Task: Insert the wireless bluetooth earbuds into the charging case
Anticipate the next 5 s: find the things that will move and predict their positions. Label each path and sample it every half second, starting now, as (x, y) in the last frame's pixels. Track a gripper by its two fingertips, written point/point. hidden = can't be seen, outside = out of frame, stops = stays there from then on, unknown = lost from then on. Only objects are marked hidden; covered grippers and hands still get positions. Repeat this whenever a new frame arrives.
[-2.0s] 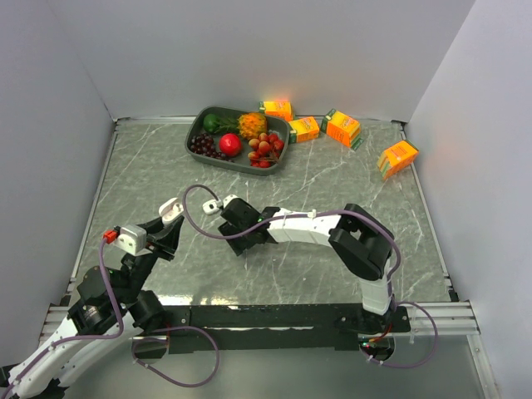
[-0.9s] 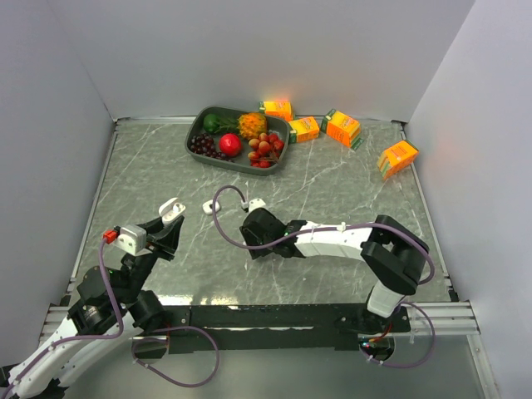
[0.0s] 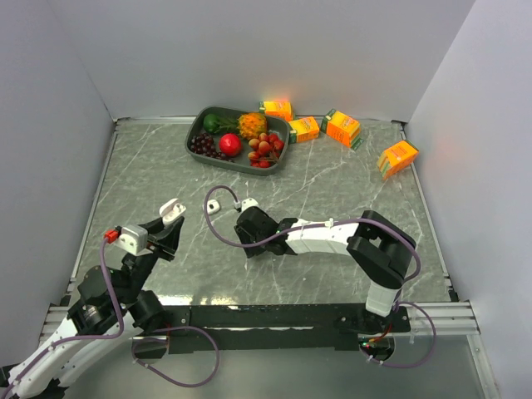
robot's right gripper: (246, 248)/(255, 243) (248, 247)/(255, 243) (248, 245)/(254, 242) (248, 238)/(262, 233) (243, 236)/(256, 234) (247, 238)/(253, 236) (252, 247)/(256, 242) (255, 258)/(260, 244) (250, 245)/(264, 230) (259, 265)/(259, 265) (256, 261)/(256, 261)

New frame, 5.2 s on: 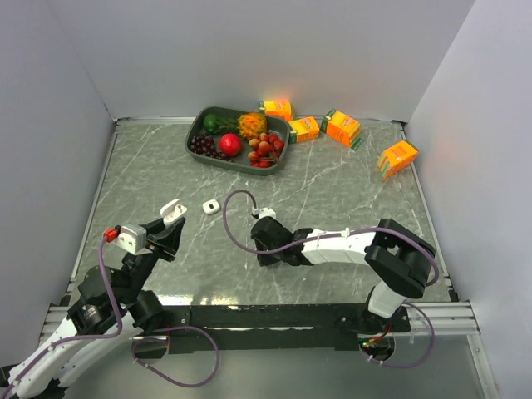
robot's right gripper: (259, 257)/(259, 257) (267, 248)/(267, 248) (269, 243)/(280, 239) (251, 238)/(267, 234) (256, 245)/(271, 242) (256, 245)/(269, 243) (253, 244)/(265, 242) (256, 243)/(261, 242) (259, 228)/(260, 228) (255, 228)/(266, 227) (250, 237)/(266, 235)

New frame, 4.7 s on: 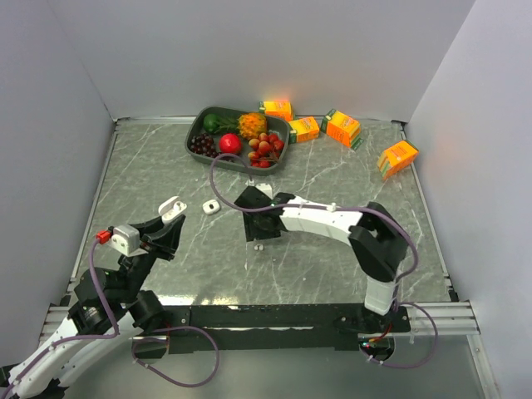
white open charging case: (172, 209) (173, 209) (173, 209) (174, 209) (173, 209) (173, 207) (198, 206) (206, 204) stops
white earbud: (258, 247) (258, 247) (258, 247) (258, 247) hidden hidden (240, 206) hidden hidden hidden hidden
robot's left gripper: (176, 210)/(183, 214) (176, 211)/(184, 214) (177, 211)/(185, 215) (177, 211)/(185, 215) (177, 211)/(185, 215) (177, 210)/(184, 214) (201, 205)/(208, 211) (214, 204)/(220, 209) stops
robot's right gripper: (252, 238)/(267, 236) (251, 239)/(266, 237) (252, 246)/(265, 244) (254, 248)/(264, 247) (257, 247)/(264, 247) (256, 212)/(264, 211) (239, 208)/(247, 205) (220, 200)/(228, 196) (204, 205)/(213, 201) (198, 211)/(206, 207) (199, 207)/(208, 204)

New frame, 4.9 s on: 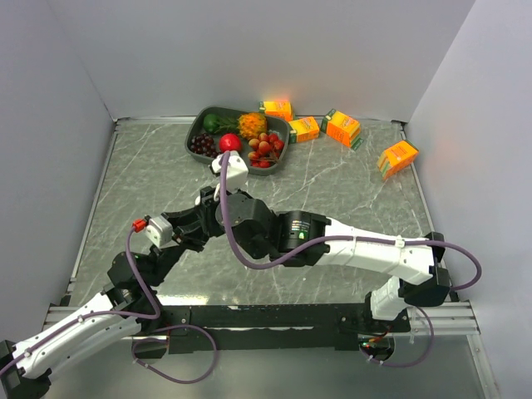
white open charging case: (207, 201) hidden hidden hidden hidden hidden (208, 202) (211, 207) (214, 212) stops
white earbud: hidden hidden hidden hidden hidden hidden (211, 204) (213, 208) (216, 214) stops
robot's left gripper: (212, 202)/(219, 208) (213, 204)/(220, 209) (213, 204)/(220, 209) (213, 204)/(220, 209) (214, 204)/(220, 209) (214, 204)/(220, 209) (213, 203)/(220, 209) (213, 203)/(220, 209) (221, 211)/(226, 219) stops
robot's right gripper: (197, 207)/(206, 203) (201, 208)/(210, 205) (203, 207)/(212, 204) (203, 207)/(212, 204) (198, 208)/(213, 202) (196, 208)/(215, 201) (210, 207)/(229, 199) (224, 193)/(224, 193) (216, 200)/(216, 200) (217, 209)/(217, 209) (219, 213)/(219, 213)

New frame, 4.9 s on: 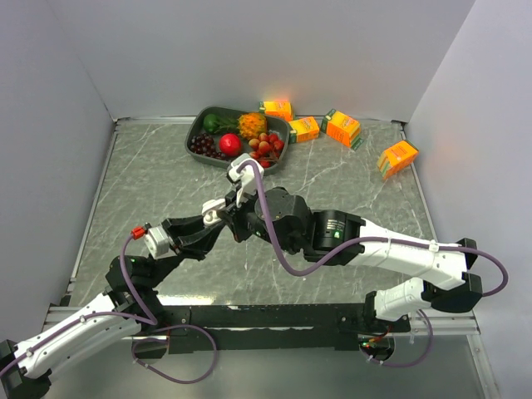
white open charging case: (214, 212) (215, 211) (215, 211) (214, 212) (214, 212) (215, 212) (215, 212) (210, 209) (199, 210) (189, 211) (178, 212)
white earbud: (217, 214) (217, 214) (217, 214) hidden hidden hidden (249, 269) (235, 284) hidden hidden hidden
robot's left gripper: (221, 211)/(226, 219) (221, 211)/(226, 218) (221, 211)/(226, 218) (221, 211)/(226, 219) (221, 211)/(226, 218) (220, 212)/(226, 219) (221, 213)/(227, 220) (211, 210)/(217, 216) (180, 209)/(186, 214) (182, 213)/(189, 218) (182, 213)/(189, 218)
robot's right gripper: (218, 211)/(218, 211) (225, 211)/(225, 211) (219, 202)/(219, 202) (211, 212)/(211, 212) (211, 216)/(211, 216) (218, 203)/(228, 195) (222, 194)/(231, 187) (267, 210)/(276, 206) (240, 272)/(242, 270) (229, 288)/(233, 284) (227, 289)/(234, 283)

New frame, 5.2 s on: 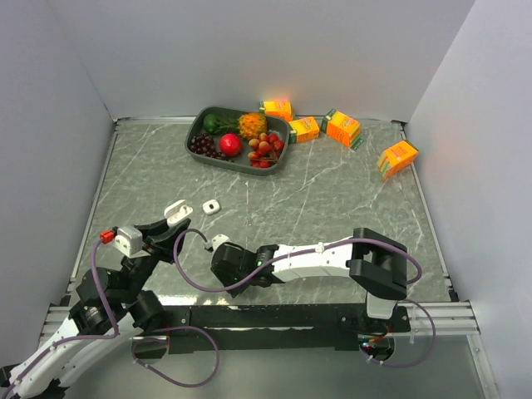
white open charging case: (178, 212) (177, 212) (177, 212) (177, 212) (177, 212) (177, 212) (177, 212) (180, 207) (191, 196) (201, 187) (206, 189)
white earbud: hidden hidden hidden hidden hidden hidden hidden (243, 246) (244, 220) (239, 197) (214, 196)
robot's left gripper: (182, 214)/(189, 218) (181, 213)/(188, 217) (180, 213)/(188, 217) (180, 213)/(188, 217) (180, 213)/(188, 217) (180, 213)/(188, 217) (181, 213)/(188, 217) (182, 209)/(189, 214) (198, 194)/(206, 197) (202, 187)/(210, 191) (206, 188)/(215, 192)
robot's right gripper: (227, 290)/(234, 283) (227, 290)/(235, 283) (229, 287)/(236, 280) (236, 282)/(241, 279) (234, 284)/(244, 277) (240, 281)/(247, 276) (245, 276)/(245, 276) (251, 250)/(251, 250) (245, 222)/(245, 222) (244, 200)/(244, 200) (218, 201)/(218, 201)

